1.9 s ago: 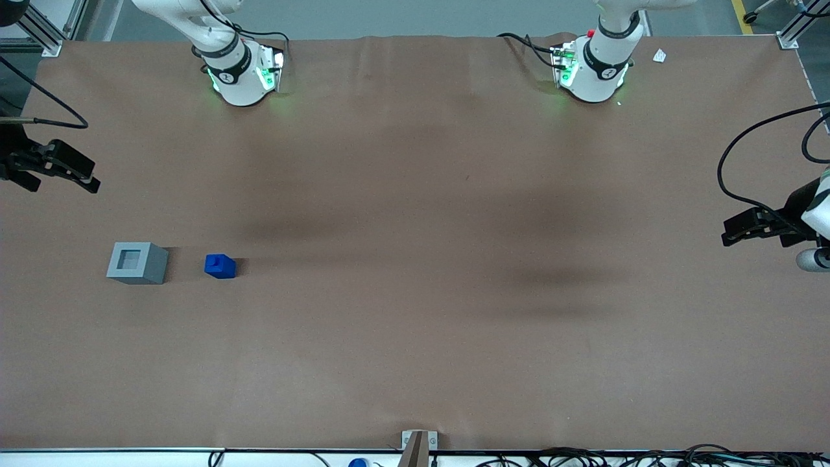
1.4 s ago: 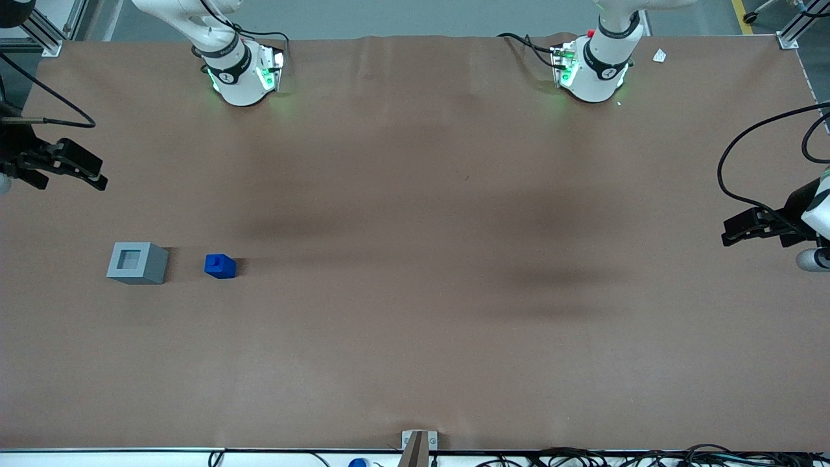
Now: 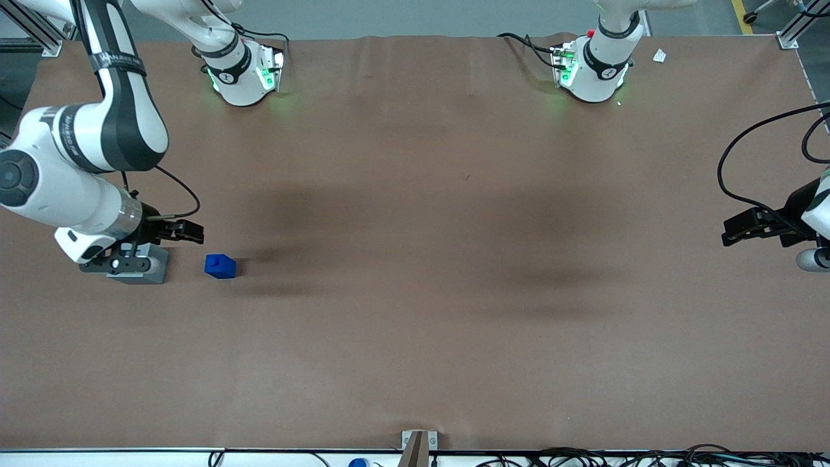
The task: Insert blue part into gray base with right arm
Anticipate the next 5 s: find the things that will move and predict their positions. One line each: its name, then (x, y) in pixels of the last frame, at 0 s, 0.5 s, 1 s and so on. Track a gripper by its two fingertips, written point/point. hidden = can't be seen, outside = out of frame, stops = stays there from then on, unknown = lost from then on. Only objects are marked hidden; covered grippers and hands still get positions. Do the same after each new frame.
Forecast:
blue part: (220, 266) (220, 266) (220, 266) (220, 266) (220, 266) (220, 266) (205, 269) (171, 270) (143, 265) (128, 262) (113, 259)
gripper: (161, 240)/(200, 239) (182, 257)/(218, 257) (189, 264)/(224, 263) (194, 266)/(229, 264) (200, 265)/(232, 263) (208, 265)/(227, 264) (199, 266)/(218, 266) (154, 265)/(175, 266) (119, 262)/(139, 263) (109, 258)/(129, 258) (97, 255)/(117, 255)

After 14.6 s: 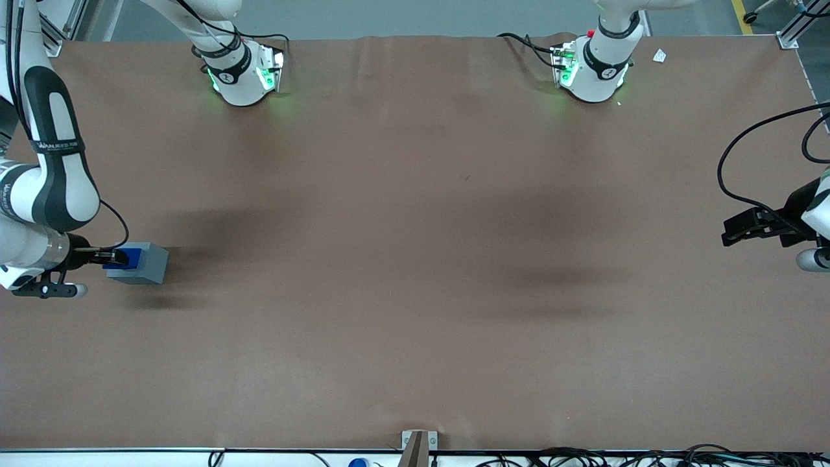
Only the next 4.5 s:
gripper: (106, 261)/(126, 261) (106, 261)/(126, 261) (106, 262)/(125, 262) (102, 264)/(122, 264) (104, 263)/(124, 263) (106, 263)/(125, 264) (102, 261)/(135, 261) (74, 265)/(114, 264) (58, 262)/(103, 259) (71, 238)/(119, 234)

